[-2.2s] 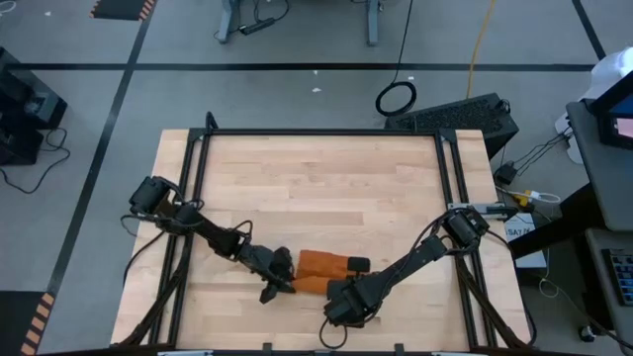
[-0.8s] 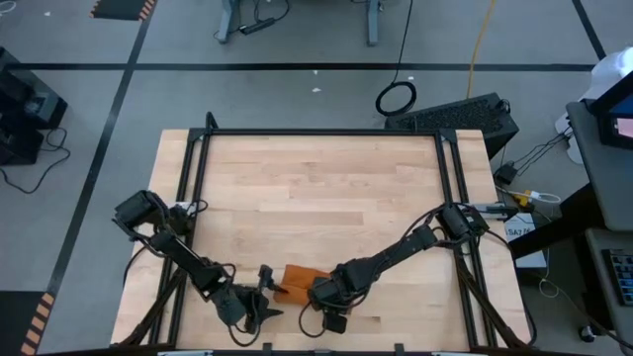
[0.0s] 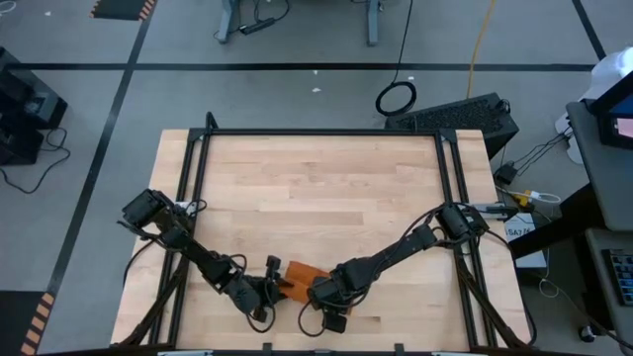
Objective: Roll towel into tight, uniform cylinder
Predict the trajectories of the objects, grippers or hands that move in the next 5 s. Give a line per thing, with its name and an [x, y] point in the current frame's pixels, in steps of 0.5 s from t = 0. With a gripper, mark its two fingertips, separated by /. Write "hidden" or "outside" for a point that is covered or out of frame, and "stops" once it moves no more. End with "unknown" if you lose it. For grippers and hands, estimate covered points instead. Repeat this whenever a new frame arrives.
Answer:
robot's left gripper: [293, 287]/[291, 297] [292, 290]/[292, 292] [291, 293]/[291, 296] [292, 291]/[291, 294] [294, 286]/[294, 288] [300, 286]/[297, 293] [296, 287]/[287, 302] [286, 294]/[280, 313] [287, 291]/[281, 308] [286, 290]/[286, 291] [288, 292]/[287, 293]
robot's right gripper: [335, 308]/[336, 306] [338, 308]/[340, 297] [341, 320]/[344, 307] [338, 319]/[341, 305] [342, 310]/[347, 294] [343, 307]/[347, 297] [344, 304]/[345, 302] [336, 302]/[337, 301] [328, 307]/[329, 306] [328, 312]/[328, 309] [334, 321]/[337, 309]

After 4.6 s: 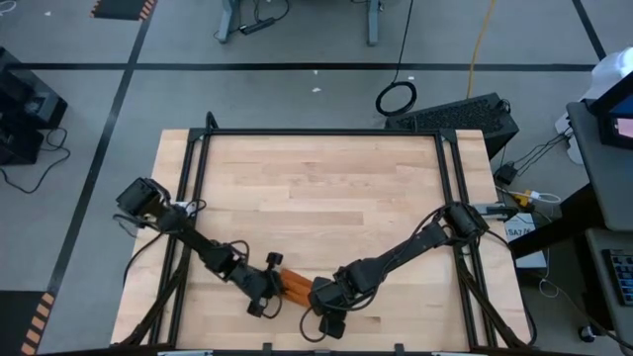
orange towel: [307, 293] [306, 293] [304, 294] [299, 296] [293, 301] [288, 304] [287, 303] [286, 303] [287, 304] [291, 302] [293, 294]
robot's left gripper: [286, 292]/[286, 293] [287, 293]/[287, 294] [286, 293]/[286, 293] [285, 293]/[285, 294] [277, 299]/[276, 301] [273, 299]/[269, 307] [265, 303]/[258, 316] [269, 294]/[264, 306] [265, 304]/[264, 306] [270, 295]/[269, 296] [272, 283]/[272, 284]
robot's right gripper: [331, 314]/[332, 309] [335, 323]/[338, 311] [329, 316]/[333, 304] [330, 321]/[330, 321] [325, 328]/[325, 328] [320, 326]/[320, 326] [318, 324]/[318, 324] [315, 323]/[315, 323] [317, 321]/[318, 317] [319, 319]/[321, 308] [321, 307]/[323, 295]

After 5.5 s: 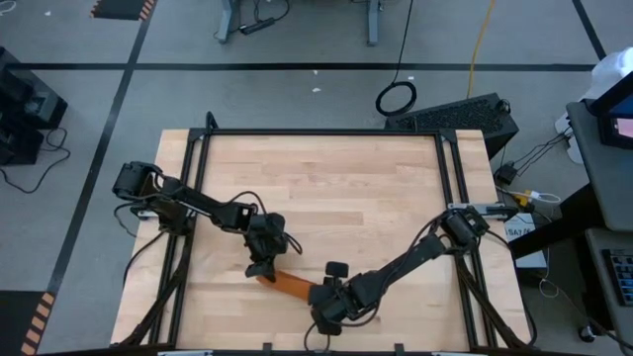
orange towel: [295, 287] [295, 288] [297, 290] [299, 296] [293, 304] [288, 310] [288, 309] [289, 308] stops
robot's left gripper: [273, 281]/[273, 281] [275, 281]/[275, 282] [279, 282]/[278, 282] [277, 297]/[276, 297] [273, 306]/[273, 307] [266, 308]/[266, 310] [267, 309]/[266, 310] [269, 309]/[269, 310] [271, 307]/[270, 308] [273, 302]/[271, 308] [274, 300]/[271, 310]
robot's right gripper: [319, 301]/[321, 290] [320, 305]/[322, 294] [322, 305]/[324, 293] [324, 306]/[325, 303] [318, 316]/[318, 316] [313, 320]/[313, 320] [315, 318]/[316, 317] [318, 305]/[319, 300] [314, 306]/[315, 298] [289, 323]/[289, 320] [294, 300]/[294, 299]

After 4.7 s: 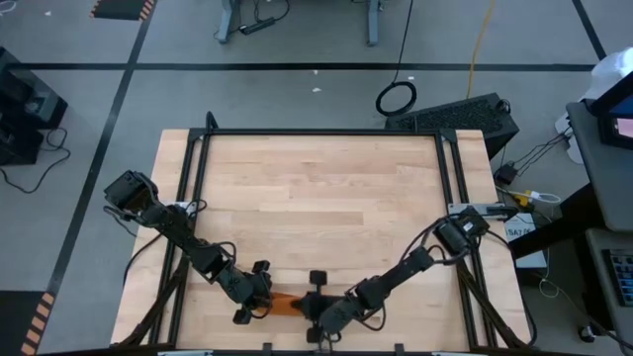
robot's left gripper: [274, 301]/[271, 309] [275, 295]/[272, 308] [281, 292]/[272, 311] [285, 300]/[283, 307] [284, 299]/[284, 300] [284, 302]/[284, 304] [277, 305]/[277, 307] [283, 312]/[283, 314] [281, 308]/[281, 310] [269, 305]/[269, 307] [277, 272]/[277, 272]
robot's right gripper: [290, 307]/[290, 306] [297, 299]/[297, 299] [298, 298]/[298, 298] [298, 298]/[298, 298] [298, 298]/[298, 298] [305, 307]/[305, 307] [302, 308]/[302, 308] [303, 305]/[303, 305] [302, 299]/[302, 299] [306, 297]/[306, 297] [316, 276]/[316, 276]

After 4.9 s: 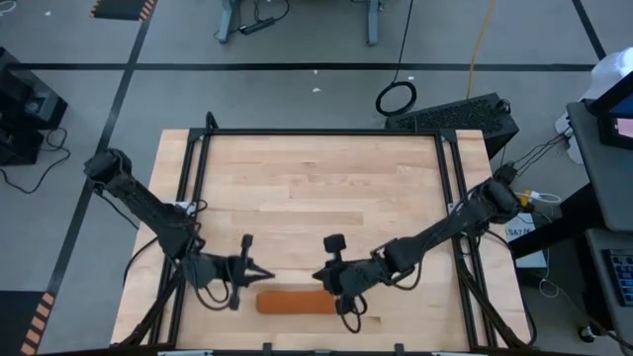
robot's left gripper: [275, 278]/[275, 278] [286, 260]/[286, 260] [303, 244]/[303, 244] [308, 229]/[308, 229] [298, 223]/[298, 223] [289, 216]/[289, 217] [275, 211]/[275, 211] [266, 204]/[266, 204] [264, 199]/[264, 199] [260, 202]/[260, 202] [253, 204]/[253, 204]
robot's right gripper: [312, 279]/[312, 279] [338, 263]/[338, 263] [360, 245]/[360, 245] [369, 231]/[369, 231] [373, 232]/[373, 232] [372, 229]/[372, 229] [374, 223]/[374, 223] [380, 223]/[380, 223] [382, 223]/[382, 223] [386, 221]/[386, 221] [391, 217]/[391, 217]

